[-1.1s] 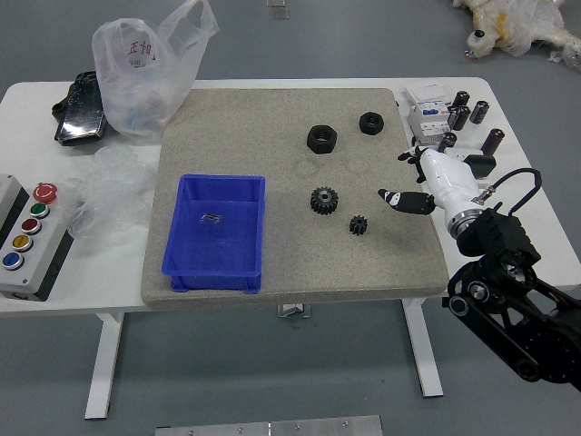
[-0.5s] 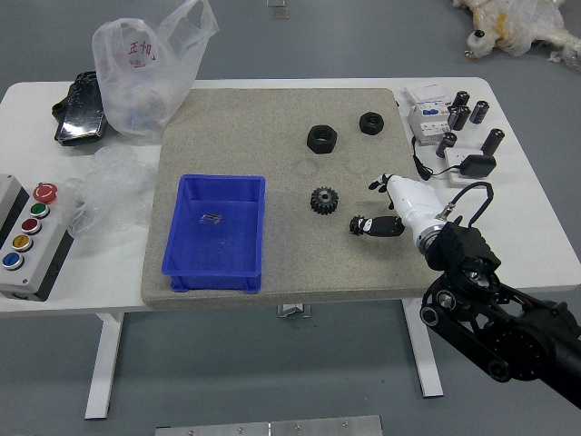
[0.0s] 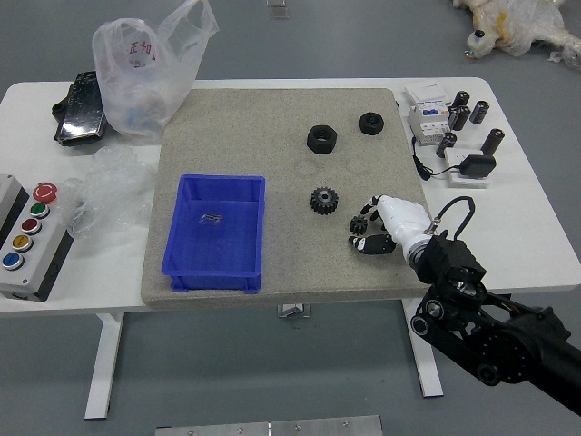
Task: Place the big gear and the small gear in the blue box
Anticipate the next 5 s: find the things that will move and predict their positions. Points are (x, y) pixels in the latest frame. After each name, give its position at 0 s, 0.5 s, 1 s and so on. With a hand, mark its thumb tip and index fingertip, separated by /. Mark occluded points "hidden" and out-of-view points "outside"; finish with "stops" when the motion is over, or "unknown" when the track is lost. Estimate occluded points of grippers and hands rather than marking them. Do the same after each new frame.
small black gear: (359, 225) (351, 220) (283, 200) (211, 210) (218, 240) (221, 255) stops
big black gear: (324, 201) (324, 201) (324, 201) (324, 201) (324, 201) (324, 201) (324, 201) (324, 201) (316, 187) (256, 198) (218, 223)
right robot hand: (350, 240)/(361, 213) (349, 228)/(352, 210) (284, 211)/(281, 190) (212, 217)/(204, 187) (214, 230)/(209, 175) (242, 204)/(251, 136) (292, 189)/(308, 142) (308, 213)/(321, 174) (311, 201)/(316, 172) (256, 215)/(253, 181) (218, 231)/(210, 186)

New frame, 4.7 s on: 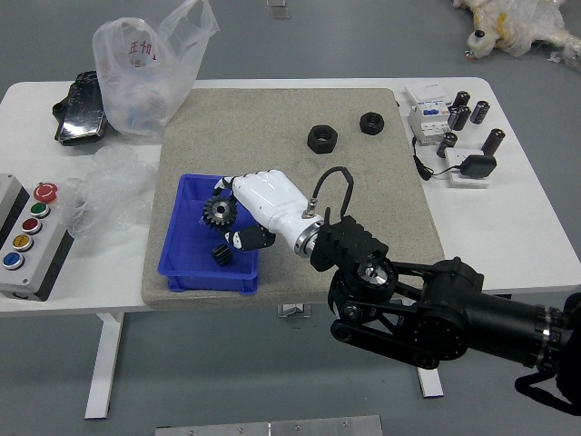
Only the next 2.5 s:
small black gear: (221, 255) (222, 257) (228, 265) stops
big black gear: (220, 212) (216, 231) (195, 243) stops
right robot hand: (221, 231)/(215, 193) (216, 231)/(206, 181) (236, 182)/(240, 124) (343, 121)/(351, 89) (479, 86)/(475, 68) (553, 89)/(542, 70)

